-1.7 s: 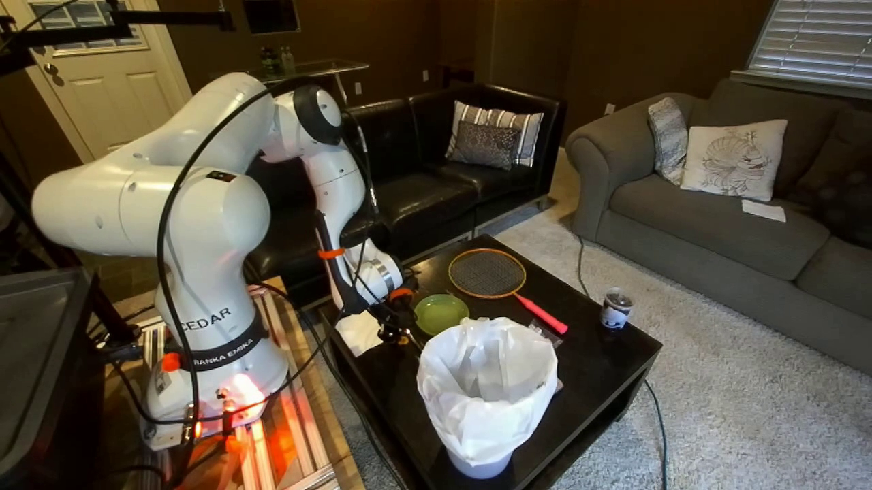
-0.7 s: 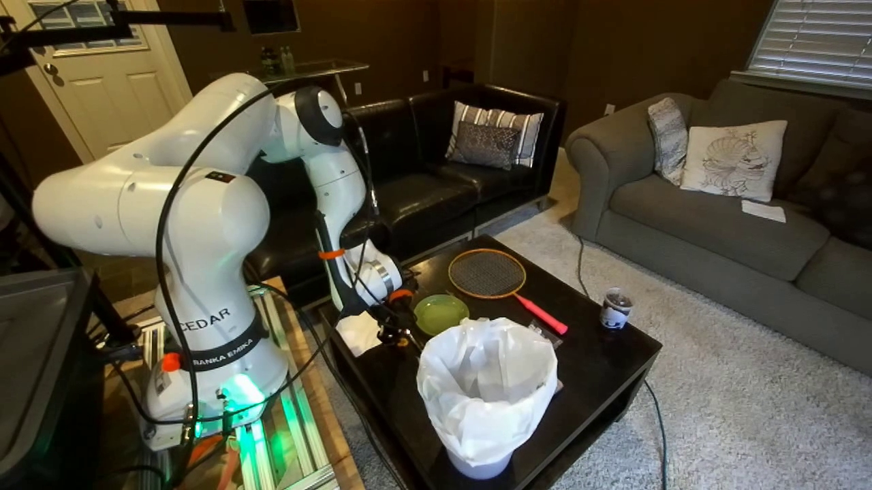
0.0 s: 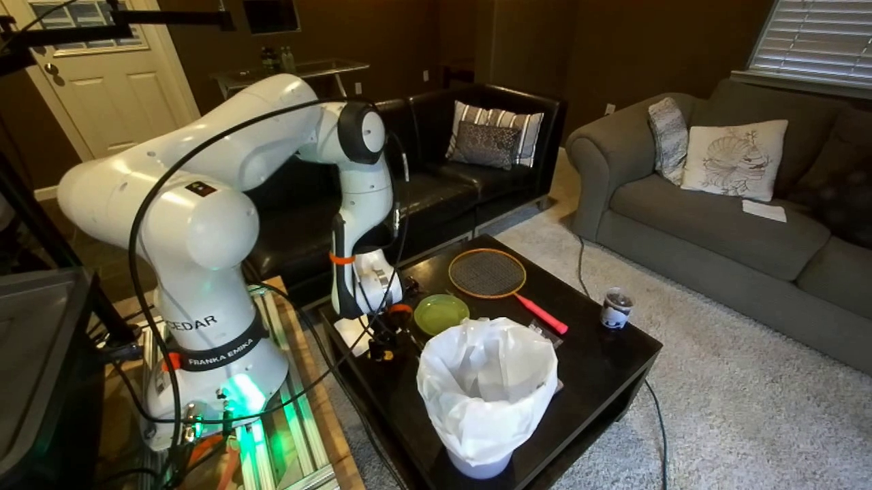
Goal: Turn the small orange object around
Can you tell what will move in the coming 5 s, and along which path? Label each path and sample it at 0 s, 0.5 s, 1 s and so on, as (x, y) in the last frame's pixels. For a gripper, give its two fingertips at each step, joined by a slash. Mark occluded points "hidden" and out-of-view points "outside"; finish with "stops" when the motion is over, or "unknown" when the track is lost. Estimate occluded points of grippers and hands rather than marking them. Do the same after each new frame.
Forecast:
gripper: (394, 347)/(384, 365) (403, 339)/(389, 357) (392, 343)/(368, 354) (383, 331)/(354, 332) (370, 323)/(341, 314) (355, 320)/(332, 304) (354, 328)/(338, 309) (356, 332)/(343, 313) (361, 336)/(349, 317) (362, 336)/(350, 317) (369, 340)/(358, 320)

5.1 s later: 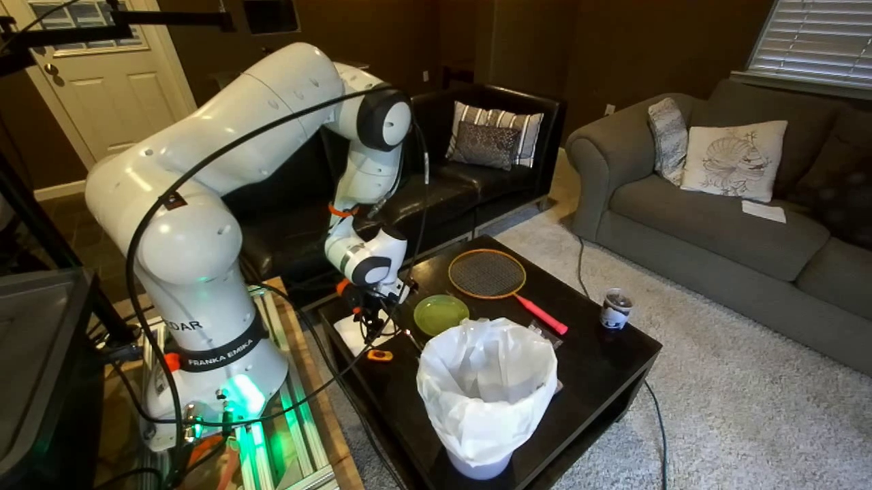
gripper: (369, 342)/(359, 322) (370, 352)/(362, 331) (374, 356)/(369, 334) (377, 360)/(373, 338) (379, 360)/(377, 346) (381, 362)/(378, 345) (380, 359)/(379, 351) (380, 360)/(379, 352) (385, 358)/(382, 350) stops

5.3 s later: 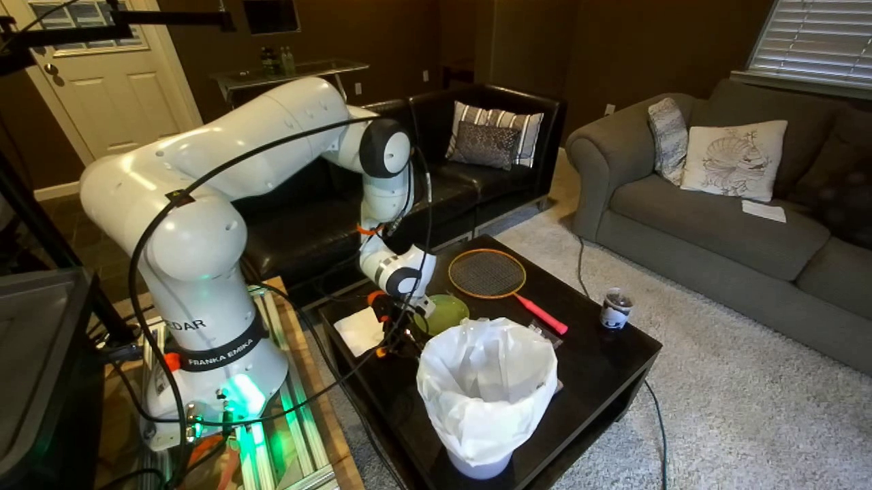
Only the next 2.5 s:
gripper: (391, 356)/(387, 348) (393, 358)/(385, 341) (393, 357)/(384, 338) (391, 348)/(380, 330) (389, 333)/(377, 315) (391, 313)/(378, 295)

